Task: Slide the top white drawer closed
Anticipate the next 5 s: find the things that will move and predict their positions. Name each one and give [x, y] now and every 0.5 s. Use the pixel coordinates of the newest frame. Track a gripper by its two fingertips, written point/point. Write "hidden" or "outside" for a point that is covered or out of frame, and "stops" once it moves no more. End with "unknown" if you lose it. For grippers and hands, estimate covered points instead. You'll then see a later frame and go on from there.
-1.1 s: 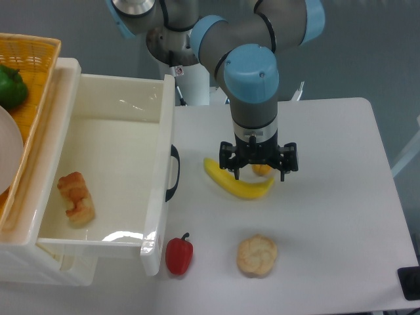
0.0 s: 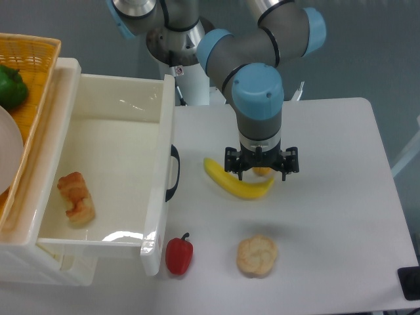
white drawer with black handle: [110, 169] [110, 169] [110, 169] [110, 169] [110, 169] [110, 169] [108, 168] [103, 168] [98, 168] [92, 167] [86, 167]
oblong golden-brown pastry: [76, 198] [76, 198] [76, 198] [76, 198] [76, 198] [76, 198] [74, 198] [69, 197] [64, 197] [58, 196] [52, 196]
gripper: [283, 177]/[243, 176] [272, 179]/[235, 183] [251, 190]/[215, 193] [241, 194]/[204, 195] [234, 197]/[198, 197] [227, 199]/[190, 198] [223, 200]/[187, 199] [219, 200]/[182, 199] [214, 201]/[177, 198] [207, 201]/[170, 198] [202, 199]/[164, 196]

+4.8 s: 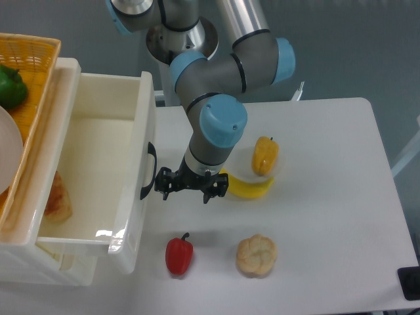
white drawer with black handle: [88, 167] [81, 167] [74, 166] [67, 166] [60, 166] [53, 165] [44, 165] [38, 165] [34, 164] stops
oblong golden-brown pastry: [54, 196] [47, 196] [41, 195] hidden hidden hidden hidden hidden hidden hidden hidden
gripper: [203, 200]/[165, 197] [197, 199]/[159, 196] [191, 199]/[153, 195] [185, 199]/[146, 195] [179, 199]/[140, 194] [170, 199]/[130, 194] [161, 198]/[122, 193] [156, 198]/[116, 193] [151, 198]/[112, 193] [149, 198]/[110, 193] [153, 199]/[114, 194]

